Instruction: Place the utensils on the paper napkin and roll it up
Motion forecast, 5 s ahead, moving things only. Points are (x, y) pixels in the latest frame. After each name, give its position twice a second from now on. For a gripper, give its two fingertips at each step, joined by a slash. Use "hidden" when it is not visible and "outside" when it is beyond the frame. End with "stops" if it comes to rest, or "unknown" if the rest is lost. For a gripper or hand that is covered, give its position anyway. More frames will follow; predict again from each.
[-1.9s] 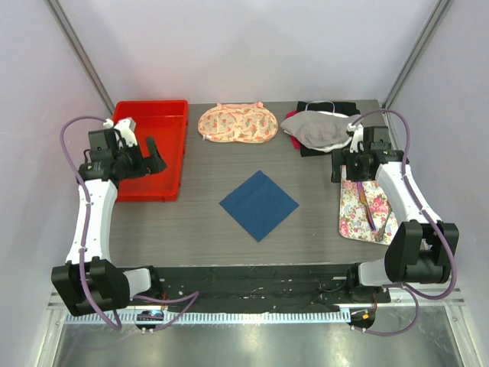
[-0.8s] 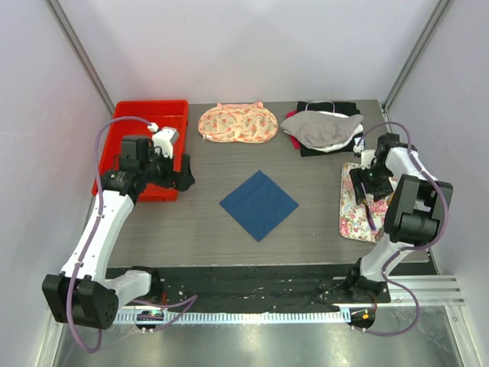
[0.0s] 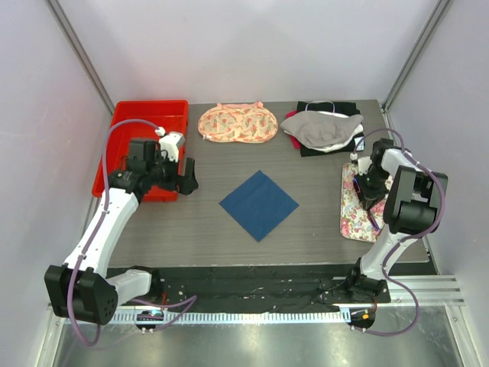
iridescent knife: (365, 204) (362, 187) (314, 163) (269, 173) (260, 184) (258, 188) (258, 192) (258, 193) (258, 193) (258, 192) (260, 187)
robot's left gripper: (175, 178)/(198, 185) (175, 178)/(198, 183) (183, 187)/(205, 187) (186, 190)/(209, 186) (187, 192)/(209, 187) (185, 194)/(208, 188) (185, 194)/(208, 188) (186, 193)/(208, 187) (210, 191)/(218, 189) (237, 195)/(237, 195) (240, 192)/(240, 192)
robot's right gripper: (367, 209)/(370, 208) (364, 195)/(365, 195) (314, 163)/(316, 163) (268, 176)/(269, 176) (261, 187)/(263, 187) (258, 188)/(259, 189) (259, 195)/(260, 195) (256, 195)/(262, 196) (254, 182)/(262, 183) (267, 188)/(268, 188) (270, 182)/(271, 182)

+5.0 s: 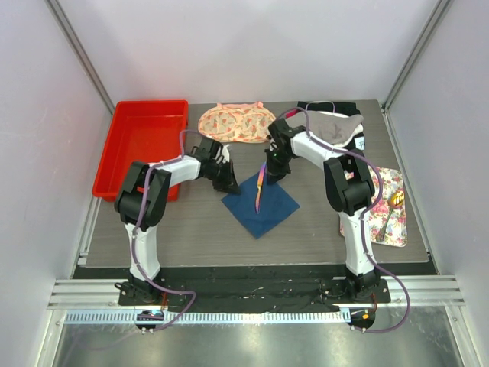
robot's left gripper: (239, 192)/(240, 192) (240, 189)/(240, 189) (240, 189)/(240, 189) (240, 189)/(240, 189) (240, 189)/(240, 189) (240, 189)/(240, 189) (240, 189)/(240, 189) (240, 189)/(240, 189) (240, 189)/(240, 189) (240, 188)/(241, 188) (228, 169)/(242, 166)
robot's right gripper: (270, 183)/(271, 183) (266, 177)/(272, 177) (259, 181)/(265, 181) (260, 185)/(266, 185) (260, 185)/(266, 185) (263, 185)/(267, 184) (261, 182)/(264, 182) (259, 188)/(262, 188) (258, 188)/(263, 188) (250, 184)/(263, 183) (288, 149)/(308, 151)

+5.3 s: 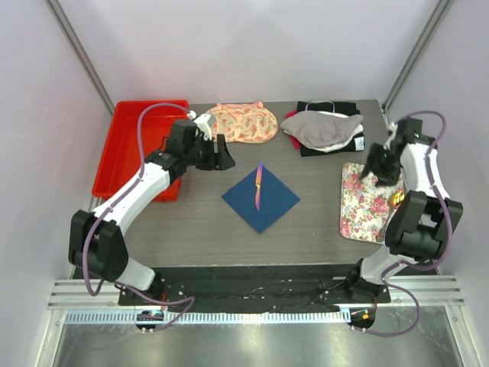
gold spoon: (390, 213) (390, 213) (390, 213) (388, 211) (326, 172) (292, 166) (274, 176) (266, 181) stops
robot's left gripper: (218, 162)/(234, 162) (215, 161)/(231, 164) (217, 160)/(232, 163) (217, 161)/(232, 163) (207, 158)/(227, 158) (189, 140)/(210, 138) (190, 156)/(210, 150) (190, 158)/(210, 151) (191, 158)/(210, 151) (196, 162)/(215, 166) (246, 207)/(248, 224)
robot's right gripper: (359, 178)/(375, 185) (383, 212)/(393, 217) (387, 215)/(395, 219) (388, 216)/(388, 216) (338, 171)/(339, 171) (274, 183)/(274, 183) (267, 181)/(267, 181) (266, 183)/(267, 184) (264, 184)/(267, 185) (258, 178)/(269, 180) (278, 175)/(288, 180)

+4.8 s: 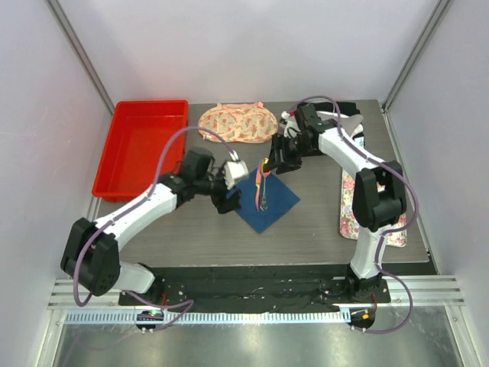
blue paper napkin: (261, 199) (261, 199) (261, 198) (261, 197) (261, 193) (261, 193) (261, 192) stops
robot's left gripper: (235, 188)/(241, 206) (254, 222)/(251, 237) (259, 222)/(258, 231) (260, 220)/(260, 222) (261, 202)/(261, 203) (259, 201)/(259, 201) (257, 188)/(259, 195) (243, 185)/(246, 187) (250, 199)/(253, 200) stops
robot's right gripper: (267, 170)/(278, 172) (282, 180)/(290, 186) (281, 180)/(288, 185) (281, 180)/(288, 186) (282, 186)/(287, 189) (276, 198)/(278, 200) (271, 207)/(272, 207) (273, 207)/(274, 207) (275, 205)/(276, 205) (276, 199)/(278, 199) (286, 185)/(302, 188)

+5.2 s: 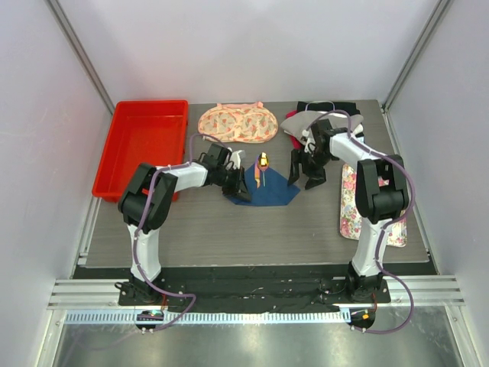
blue paper napkin: (261, 189) (260, 188) (258, 188) (260, 188) (260, 187) (259, 187) (254, 187) (252, 187) stops
robot's left gripper: (250, 199)/(251, 199) (250, 199)/(251, 199) (250, 199)/(251, 198) (250, 199)/(251, 198) (250, 199)/(251, 198) (250, 199)/(251, 198) (250, 198)/(251, 198) (250, 198)/(251, 198) (239, 194)/(242, 193) (236, 176)/(242, 173) (251, 178)/(253, 177)
robot's right gripper: (289, 185)/(306, 188) (278, 187)/(292, 194) (270, 183)/(281, 194) (273, 187)/(283, 202) (277, 183)/(287, 196) (281, 179)/(286, 186) (266, 183)/(267, 183) (256, 188)/(256, 189) (252, 185)/(255, 190) (247, 183)/(254, 191) (249, 189)/(254, 194)

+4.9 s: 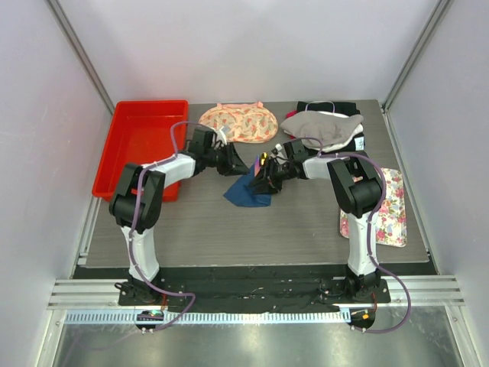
robot's left gripper: (247, 172)/(250, 171) (248, 187)/(249, 187) (247, 192)/(248, 192) (247, 192)/(247, 192) (245, 194)/(247, 194) (257, 189)/(259, 189) (253, 198)/(254, 197) (252, 198)/(252, 198) (252, 198)/(252, 198) (249, 199)/(251, 199) (256, 197)/(258, 197)
robot's right gripper: (249, 188)/(254, 194) (250, 191)/(255, 196) (258, 185)/(258, 185) (258, 190)/(258, 190) (258, 192)/(258, 192) (257, 193)/(257, 193) (258, 197)/(258, 197) (260, 187)/(261, 187) (260, 196)/(260, 196) stops

